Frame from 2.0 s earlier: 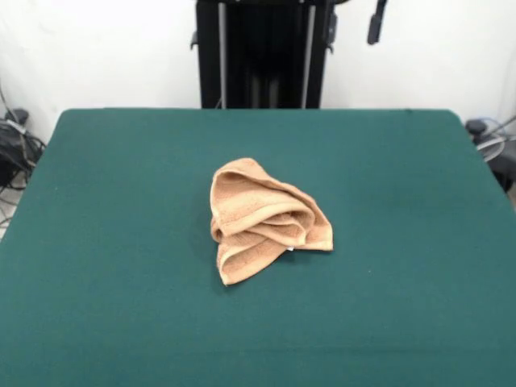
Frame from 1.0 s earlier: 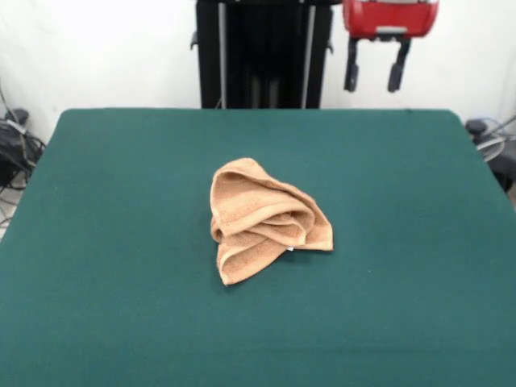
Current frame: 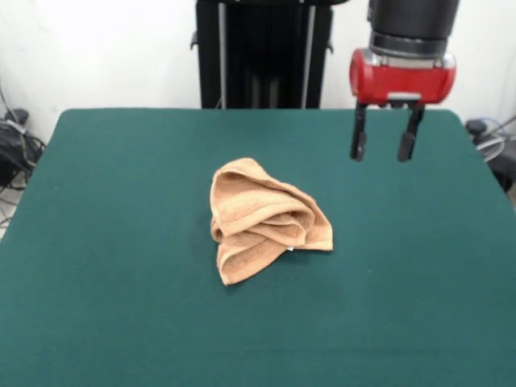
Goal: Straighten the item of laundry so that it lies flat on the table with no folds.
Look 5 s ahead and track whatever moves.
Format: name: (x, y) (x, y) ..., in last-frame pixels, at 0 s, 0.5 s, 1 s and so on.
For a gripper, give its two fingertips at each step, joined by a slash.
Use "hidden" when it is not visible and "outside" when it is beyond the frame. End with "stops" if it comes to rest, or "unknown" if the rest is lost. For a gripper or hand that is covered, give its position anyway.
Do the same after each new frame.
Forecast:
gripper: (401, 158)/(367, 158) (420, 190)/(385, 190) (406, 190)/(371, 188) (384, 176)/(349, 172) (376, 168)/(342, 162) (364, 178)/(330, 172) (342, 203)/(311, 198) (311, 216)/(281, 210) (290, 213)/(261, 206) (258, 213)/(228, 206) (229, 222)/(199, 215)

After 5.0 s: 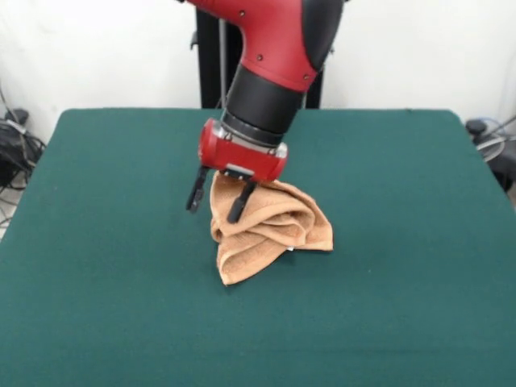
orange towel: (263, 219) (263, 220) (264, 221) (269, 220) (274, 219) (277, 218) (280, 216) (290, 197) (305, 177) (322, 168) (329, 156)
gripper: (229, 223)/(199, 215) (233, 241)/(204, 235) (244, 256)/(214, 251) (266, 264)/(236, 261) (265, 258)/(265, 258) (272, 256)/(272, 256) (283, 256)/(283, 256) (316, 232)/(316, 232) (356, 191)/(356, 191) (373, 154)/(373, 154) (377, 133)/(377, 133)

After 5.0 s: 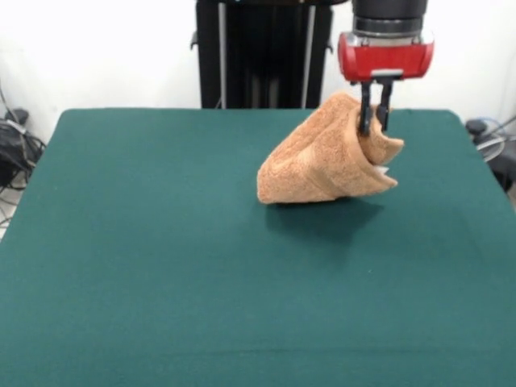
orange towel: (329, 156) (331, 142) (339, 138) (388, 143) (400, 143) (402, 141) (427, 145) (447, 140) (438, 139) (406, 159) (386, 184)
gripper: (378, 132)/(378, 132) (375, 108)/(375, 108) (382, 100)/(382, 100) (445, 99)/(445, 99) (448, 97)/(448, 97) (453, 96)/(453, 96) (485, 100)/(485, 100) (508, 96)/(508, 96) (498, 90)/(498, 90) (429, 117)/(429, 117) (401, 145)/(401, 145)

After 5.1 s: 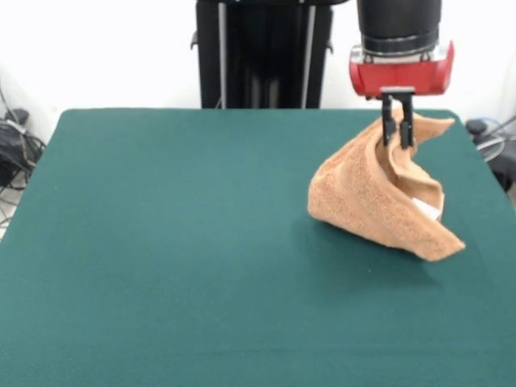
orange towel: (384, 187) (381, 200) (377, 208) (376, 206) (375, 189) (366, 175) (363, 176) (360, 175) (357, 174) stops
gripper: (404, 148)/(404, 148) (407, 167)/(407, 167) (402, 183)/(402, 183) (406, 170)/(406, 170) (406, 127)/(406, 127) (393, 113)/(393, 113) (386, 114)/(386, 114) (375, 113)/(375, 113) (363, 113)/(363, 113) (355, 113)/(355, 113) (356, 116)/(356, 116)

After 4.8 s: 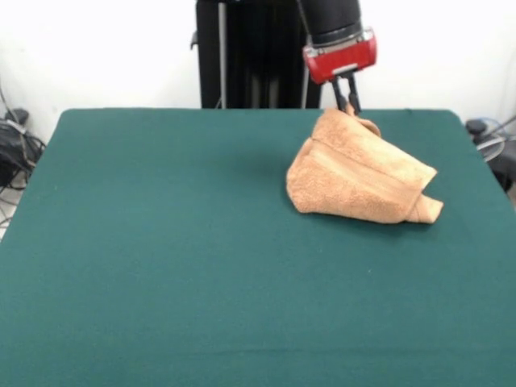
orange towel: (356, 173) (356, 173) (355, 169) (352, 164) (349, 160) (348, 158) (347, 156) (347, 154) (344, 149) (343, 140) (344, 136)
gripper: (354, 114)/(354, 114) (357, 117)/(357, 117) (357, 114)/(357, 114) (350, 105)/(350, 105) (343, 101)/(343, 101) (340, 101)/(340, 101) (341, 96)/(341, 96) (338, 94)/(338, 94) (337, 89)/(337, 89) (336, 77)/(336, 77) (335, 76)/(335, 76)

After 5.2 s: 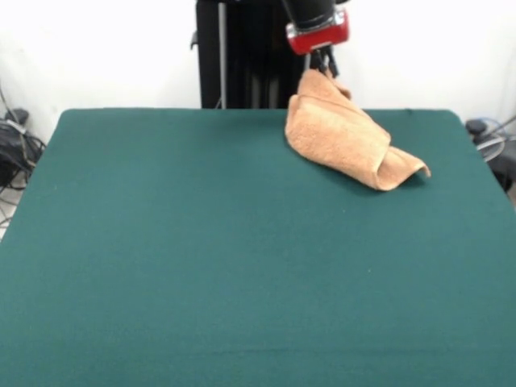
orange towel: (345, 135) (344, 135) (341, 133) (335, 129) (332, 128) (328, 127) (321, 127) (313, 126) (303, 127) (296, 129) (290, 131)
gripper: (333, 78)/(333, 78) (325, 89)/(325, 89) (314, 88)/(314, 88) (300, 83)/(300, 83) (292, 82)/(292, 82) (286, 81)/(286, 81) (274, 87)/(274, 87) (261, 95)/(261, 95) (249, 101)/(249, 101) (240, 111)/(240, 111) (235, 124)/(235, 124)

